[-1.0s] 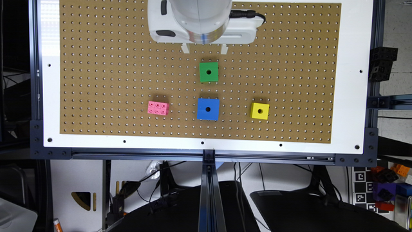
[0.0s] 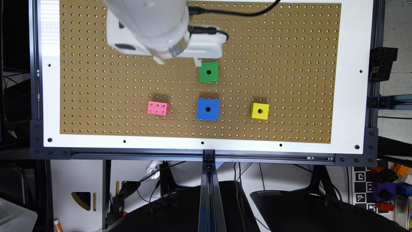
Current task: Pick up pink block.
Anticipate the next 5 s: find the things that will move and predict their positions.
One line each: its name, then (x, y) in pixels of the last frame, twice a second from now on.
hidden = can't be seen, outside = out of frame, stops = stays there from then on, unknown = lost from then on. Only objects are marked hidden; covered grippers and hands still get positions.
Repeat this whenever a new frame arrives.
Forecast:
gripper: (179, 62) (160, 85) (153, 90) (135, 96) (141, 98) (147, 101) (156, 108) (158, 108) stops

